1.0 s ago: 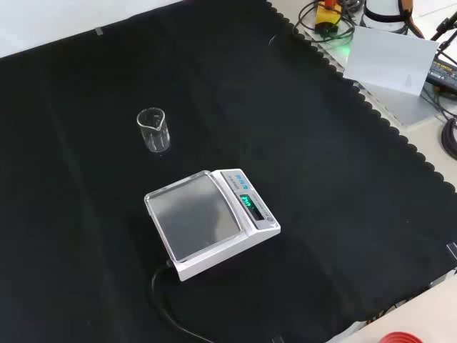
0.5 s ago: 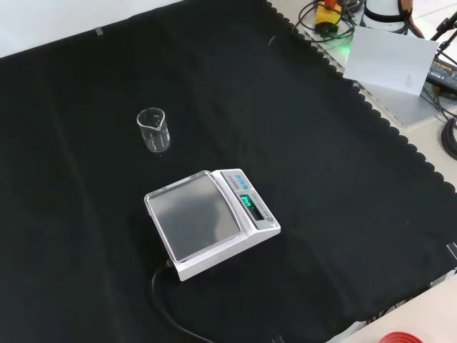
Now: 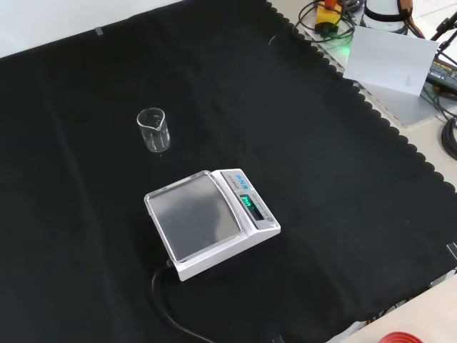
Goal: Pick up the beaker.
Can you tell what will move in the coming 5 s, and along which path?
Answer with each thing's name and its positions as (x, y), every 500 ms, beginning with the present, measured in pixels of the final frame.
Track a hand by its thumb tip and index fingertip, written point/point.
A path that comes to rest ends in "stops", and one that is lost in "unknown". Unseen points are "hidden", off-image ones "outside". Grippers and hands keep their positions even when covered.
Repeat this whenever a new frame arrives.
white five-fingered robot hand: outside outside outside (195, 12)/(141, 6) (169, 46)/(115, 39) (169, 85)/(111, 79) (176, 110)/(114, 101) (182, 129)/(120, 122) (181, 138)/(121, 132) (178, 139)/(123, 134) (175, 138)/(133, 135)

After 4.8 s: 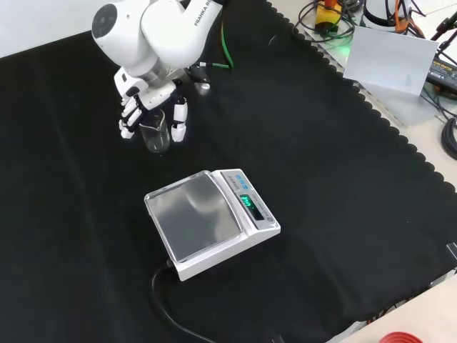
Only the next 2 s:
clear glass beaker: (154, 130) (158, 125) (162, 120) (164, 115) (164, 113)
white five-fingered robot hand: (177, 139)/(127, 136) (172, 137)/(141, 133) (167, 134)/(151, 129) (163, 131)/(153, 125) (163, 129)/(152, 124)

